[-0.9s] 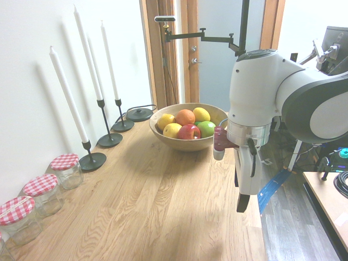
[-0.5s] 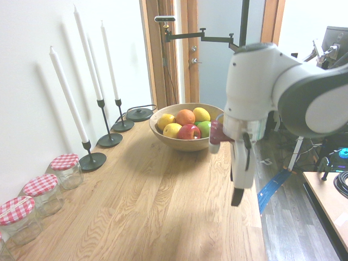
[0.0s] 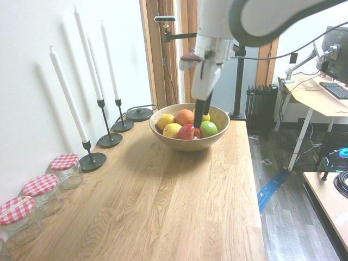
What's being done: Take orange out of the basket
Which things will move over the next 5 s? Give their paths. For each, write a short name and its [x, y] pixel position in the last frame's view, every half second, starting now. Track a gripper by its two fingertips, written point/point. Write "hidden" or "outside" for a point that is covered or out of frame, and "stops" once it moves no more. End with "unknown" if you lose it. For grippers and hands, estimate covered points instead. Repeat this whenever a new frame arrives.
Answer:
orange: [185, 118] [185, 118] [185, 118] [185, 118] [185, 118] [182, 114] [168, 95] [160, 129] [157, 172] [155, 180] [155, 182]
gripper: [201, 109]/[194, 120] [186, 95]/[175, 102] [188, 105]/[177, 111] [188, 114]/[178, 121] [188, 115]/[178, 122] [185, 112]/[177, 117] [167, 78]/[159, 83] [160, 123]/[154, 135] [156, 164]/[149, 178] [155, 171]/[149, 186] [155, 171]/[148, 186]

